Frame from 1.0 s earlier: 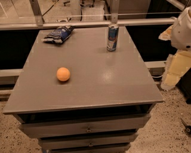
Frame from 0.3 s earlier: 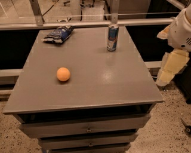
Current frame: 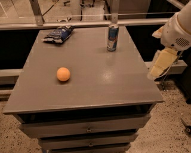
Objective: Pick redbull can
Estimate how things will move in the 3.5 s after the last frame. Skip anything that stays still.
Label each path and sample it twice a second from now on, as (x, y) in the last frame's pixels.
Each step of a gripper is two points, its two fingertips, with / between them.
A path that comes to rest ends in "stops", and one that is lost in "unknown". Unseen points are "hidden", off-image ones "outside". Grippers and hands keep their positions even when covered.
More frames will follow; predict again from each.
Red Bull can: (113, 37) (113, 37) (113, 37) (113, 37) (113, 37) (112, 37) (111, 35) (110, 33)
robot gripper: (151, 77)/(153, 35) (138, 66)/(147, 30) (126, 57)/(140, 28) (117, 52)/(132, 28) (111, 49)/(125, 30) (106, 45)/(118, 31) (104, 40)/(112, 30) (102, 37)/(108, 30)

